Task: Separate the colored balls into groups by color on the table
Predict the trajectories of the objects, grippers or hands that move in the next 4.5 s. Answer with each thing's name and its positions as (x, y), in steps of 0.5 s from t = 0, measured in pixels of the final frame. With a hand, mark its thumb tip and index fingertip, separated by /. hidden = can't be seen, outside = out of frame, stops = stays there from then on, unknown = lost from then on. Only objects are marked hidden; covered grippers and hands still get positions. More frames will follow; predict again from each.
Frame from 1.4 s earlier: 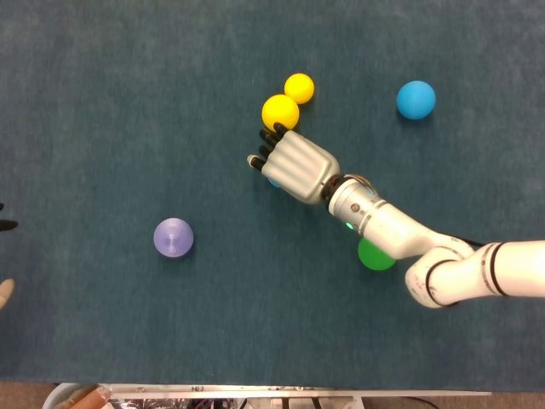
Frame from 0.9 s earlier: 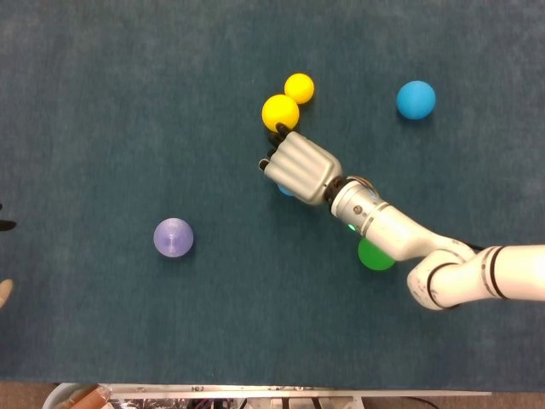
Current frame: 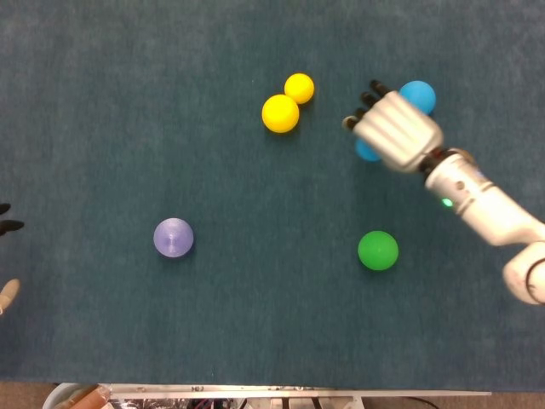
small blue ball: (370, 146) (427, 141) (447, 143) (444, 142) (434, 135) (426, 132) stops
left robot hand: (15, 282)/(22, 224) (29, 280)/(39, 223) (36, 280)/(47, 223) (40, 281)/(52, 225) (42, 282)/(55, 226) (17, 262)/(21, 205) outside outside outside outside
right robot hand: (385, 157)/(347, 124) (441, 156)/(409, 116) (461, 159)/(428, 118) (465, 163)/(433, 121) (469, 164)/(437, 120) (504, 166)/(483, 117) outside outside outside outside

